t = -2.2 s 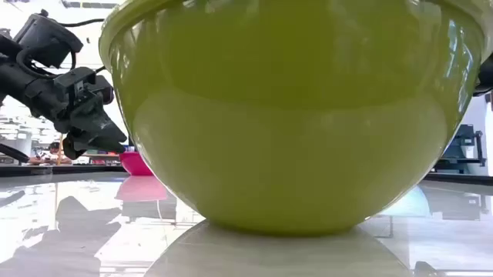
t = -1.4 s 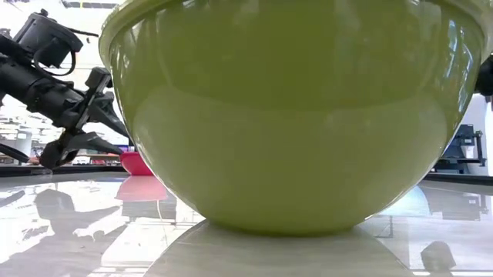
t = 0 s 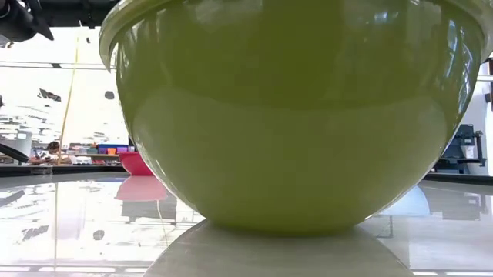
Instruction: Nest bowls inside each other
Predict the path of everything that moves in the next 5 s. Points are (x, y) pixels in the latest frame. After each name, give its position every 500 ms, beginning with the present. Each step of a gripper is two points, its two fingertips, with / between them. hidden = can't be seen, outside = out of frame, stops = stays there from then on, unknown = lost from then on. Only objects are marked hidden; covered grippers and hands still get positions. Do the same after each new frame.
large lime green bowl: (297, 104) (297, 104) (297, 104) (297, 104) (297, 104) (297, 104) (297, 104) (297, 104) (297, 104) (303, 93) (308, 82)
left gripper: (216, 12)/(214, 38) (216, 10)/(214, 37) (216, 9)/(214, 36) (216, 9)/(214, 36) (216, 9)/(214, 36) (215, 11)/(213, 38) (214, 12)/(213, 38) (214, 12)/(213, 38) (208, 18)/(206, 42) (202, 21)/(200, 43) (195, 24)/(194, 43)

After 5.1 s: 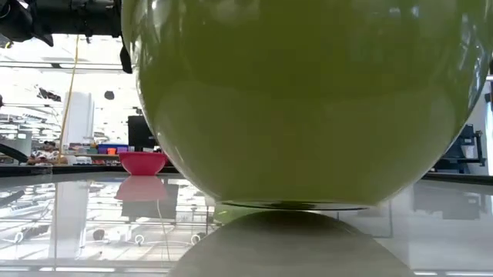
large lime green bowl: (310, 80) (312, 81) (322, 88) (335, 97) (337, 99) stops
left gripper: (194, 25)/(193, 43) (194, 25)/(193, 43) (189, 31)/(187, 49) (182, 38)/(180, 56) (180, 39)/(179, 56) (180, 39)/(179, 56) (180, 38)/(179, 55) (180, 39)/(179, 56) (180, 39)/(179, 56) (179, 41)/(177, 57) (178, 42)/(176, 58)

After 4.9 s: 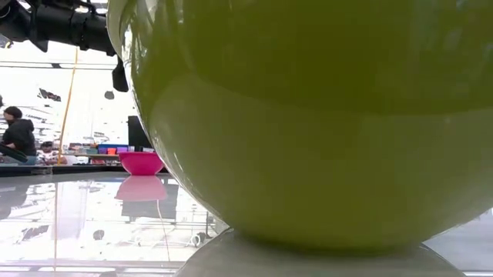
large lime green bowl: (337, 99) (354, 102) (371, 105) (371, 105) (371, 105) (371, 105) (371, 105) (371, 105) (371, 105) (364, 104) (360, 106)
left gripper: (178, 42)/(176, 58) (177, 43)/(176, 58) (176, 43)/(176, 58) (176, 41)/(175, 58) (176, 40)/(175, 57) (176, 40)/(175, 56) (176, 41)/(175, 57) (176, 43)/(176, 59) (176, 44)/(176, 60) (176, 43)/(176, 60) (171, 52)/(170, 70)

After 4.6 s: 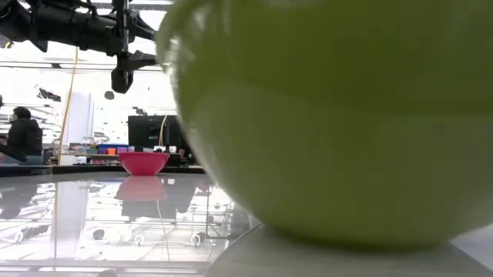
small pink bowl: (143, 164) (143, 164) (143, 164) (143, 164) (143, 164) (165, 148) (198, 32) (208, 3) hidden hidden hidden
left gripper: (176, 43)/(176, 60) (169, 54)/(169, 73) (154, 108)/(151, 114) (148, 149)/(139, 152) (158, 167)/(148, 160) (182, 141)/(174, 138) (222, 30)/(215, 28) outside outside outside outside

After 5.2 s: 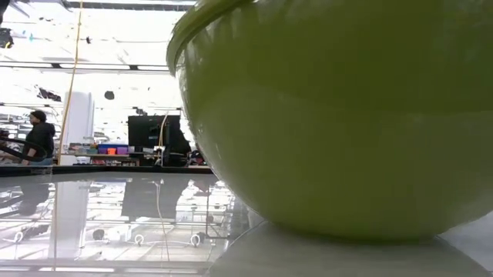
large lime green bowl: (358, 107) (442, 107) (473, 106) (478, 106) (478, 106) (478, 106) (478, 106) (478, 106) (478, 106) (475, 106) (464, 108)

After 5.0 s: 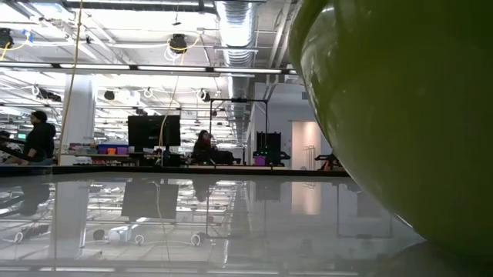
large lime green bowl: (464, 108) (471, 121) (469, 129) (468, 128) (465, 125) (463, 125) (463, 125) (472, 128) (481, 130) stops
light blue bowl: hidden hidden (473, 96) (472, 95) (468, 92) (467, 92) (467, 92) (475, 97) (482, 102) stops
translucent green bowl: hidden hidden (480, 55) (468, 53) (453, 48) (454, 38) (471, 55) hidden hidden hidden hidden

